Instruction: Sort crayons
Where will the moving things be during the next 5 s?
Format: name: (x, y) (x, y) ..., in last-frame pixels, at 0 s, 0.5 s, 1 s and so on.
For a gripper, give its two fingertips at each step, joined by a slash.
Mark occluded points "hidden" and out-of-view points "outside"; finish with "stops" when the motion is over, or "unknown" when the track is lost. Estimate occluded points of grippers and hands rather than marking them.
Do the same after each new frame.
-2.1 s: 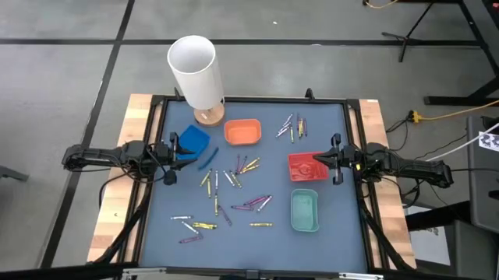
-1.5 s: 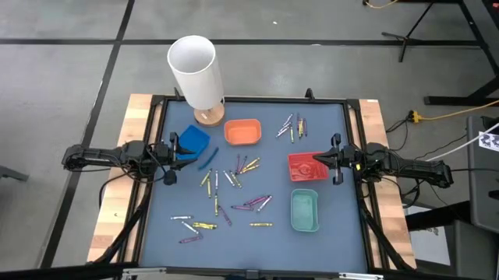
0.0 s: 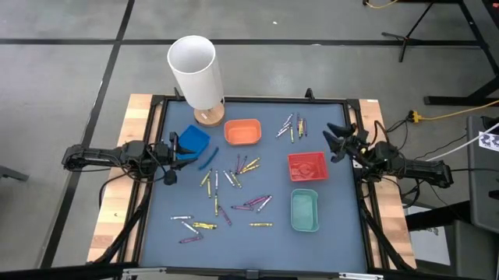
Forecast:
robot's right gripper: (324, 130)/(328, 123) (328, 123)/(334, 119) (318, 120)/(325, 115) (304, 112)/(312, 108) (304, 118)/(311, 114) (301, 127)/(308, 123) (302, 126)/(309, 123) (305, 128)/(311, 124) (304, 131)/(311, 127) (305, 131)/(309, 129) (305, 128)/(306, 127)

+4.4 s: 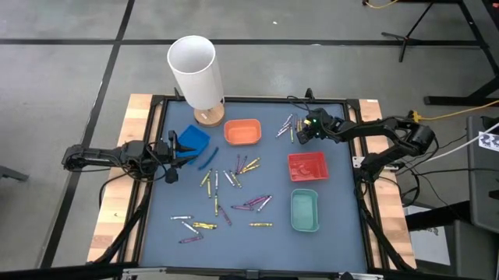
robot's right gripper: (304, 131)/(309, 128) (305, 128)/(307, 128) (306, 126)/(306, 126) (302, 129)/(303, 128) (295, 150)/(295, 150) (307, 163)/(308, 162) (307, 165)/(308, 164) (308, 166)/(309, 163) (310, 168)/(311, 161) (311, 157)/(311, 150) (305, 124)/(309, 119)

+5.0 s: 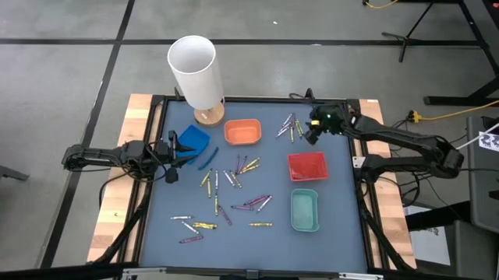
yellow crayon: (299, 129) hidden hidden (299, 129) (299, 129) (299, 129) (299, 129) (299, 129) (300, 131) (307, 135) (313, 146)
white crayon: (288, 121) (288, 121) (288, 121) (288, 121) (288, 121) (288, 121) (288, 121) (288, 120) (287, 116) (285, 105) (285, 105)
white crayon: (285, 128) (285, 128) (285, 128) (285, 128) (285, 128) (285, 128) (285, 128) (285, 128) hidden (281, 117) (279, 117)
robot's right gripper: (305, 123)/(309, 118) (300, 125)/(304, 121) (293, 117)/(297, 114) (290, 115)/(295, 112) (292, 117)/(297, 115) (292, 117)/(297, 115) (292, 118)/(297, 115) (292, 119)/(297, 116) (293, 119)/(296, 118) (293, 120)/(293, 119) (289, 118)/(290, 118)

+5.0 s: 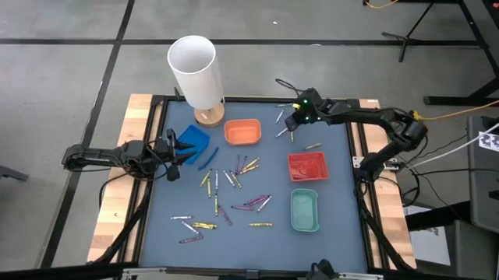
robot's right gripper: (289, 118)/(290, 118) (290, 144)/(291, 143) (301, 158)/(301, 157) (303, 160)/(303, 159) (305, 161)/(306, 155) (313, 158)/(313, 152) (323, 146)/(323, 140) (328, 147)/(328, 141) (324, 149)/(323, 143) (321, 149)/(320, 144) (321, 152)/(320, 146)

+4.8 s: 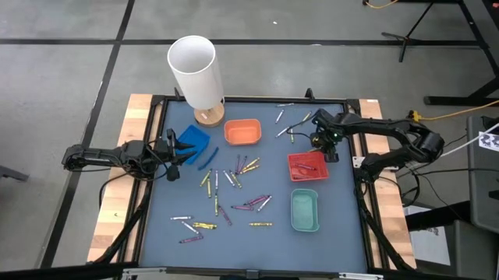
yellow crayon: (317, 150) (315, 149) (314, 144) (304, 128) (277, 116) (263, 122) stops
robot's left gripper: (196, 147)/(197, 152) (196, 147)/(197, 152) (196, 147)/(197, 152) (194, 144)/(194, 149) (193, 141)/(193, 146) (193, 137)/(193, 143) (212, 137)/(213, 142) (238, 128)/(240, 134) (254, 123)/(256, 128) (257, 122)/(259, 128) (258, 124)/(258, 126)
robot's right gripper: (321, 151)/(320, 146) (321, 150)/(321, 147) (321, 147)/(321, 146) (310, 127)/(310, 126) (281, 117)/(281, 116) (262, 123)/(262, 122) stops

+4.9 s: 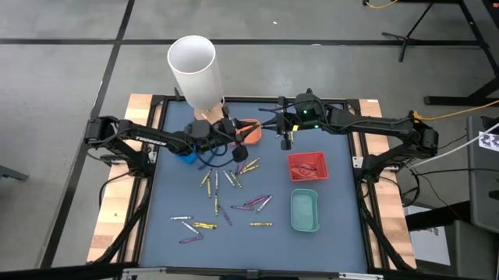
yellow crayon: (261, 125) (261, 125) (256, 121) (241, 122) hidden hidden hidden hidden hidden hidden hidden
robot's left gripper: (258, 124)/(259, 126) (258, 124)/(258, 125) (256, 120)/(256, 121) (243, 119)/(243, 120) (218, 132)/(219, 133) (201, 140)/(201, 140) (197, 146)/(198, 146) stops
robot's right gripper: (262, 126)/(262, 125) (262, 126)/(262, 125) (265, 127)/(265, 120) (271, 128)/(272, 120) (272, 128)/(273, 121) (272, 128)/(273, 121) (279, 121)/(279, 114) (278, 128)/(278, 122) (278, 135)/(278, 129) (279, 135)/(278, 129) (279, 139)/(279, 133)

